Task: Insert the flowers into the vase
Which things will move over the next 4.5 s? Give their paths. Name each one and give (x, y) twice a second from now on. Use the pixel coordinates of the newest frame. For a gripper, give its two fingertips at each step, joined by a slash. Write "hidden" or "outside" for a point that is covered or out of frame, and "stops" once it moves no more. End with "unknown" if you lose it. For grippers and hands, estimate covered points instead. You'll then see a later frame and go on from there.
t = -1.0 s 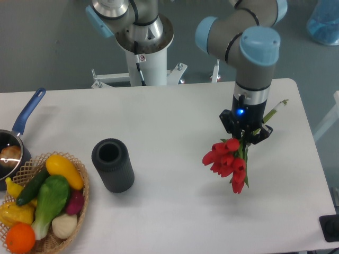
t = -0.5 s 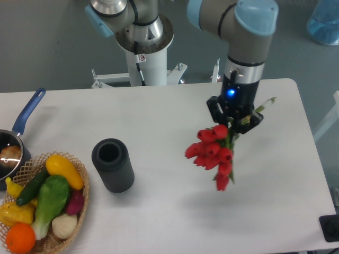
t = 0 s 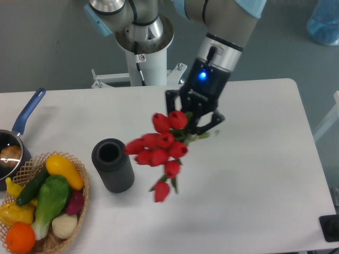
red tulip bouquet: (164, 148) (111, 122) (91, 111) (86, 119) (84, 131) (90, 153) (94, 163) (101, 164) (111, 151) (108, 150)
dark ribbed cylindrical vase: (113, 166) (113, 166) (113, 166) (113, 166) (113, 166) (113, 166) (115, 166) (118, 166) stops
gripper: (175, 143)/(175, 143) (121, 128)/(121, 128) (100, 120)/(100, 120) (91, 125)/(91, 125) (89, 137)/(89, 137) (97, 153)/(97, 153) (102, 165)/(101, 164) (111, 168)/(105, 160) (140, 167)/(117, 142) (186, 150)/(158, 135)

